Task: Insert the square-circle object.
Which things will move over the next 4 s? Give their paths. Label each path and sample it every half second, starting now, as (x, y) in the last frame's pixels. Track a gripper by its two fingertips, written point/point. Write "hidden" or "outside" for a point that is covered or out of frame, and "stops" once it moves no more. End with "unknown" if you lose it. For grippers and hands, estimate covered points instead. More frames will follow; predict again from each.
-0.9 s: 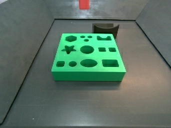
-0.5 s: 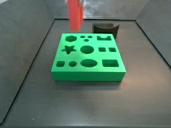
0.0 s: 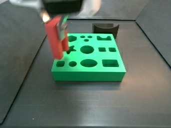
red square-circle peg: (57, 37) (59, 45) (60, 48) (65, 49) (66, 49) (65, 50) (65, 53) (66, 56) (66, 58)
gripper: (63, 38)/(51, 35) (61, 51)/(53, 46) (58, 52)/(55, 45) (62, 52)/(61, 45) (62, 52)/(62, 44) (60, 53)/(62, 45) (58, 52)/(60, 44) (60, 61)/(63, 53) (61, 64)/(64, 56)

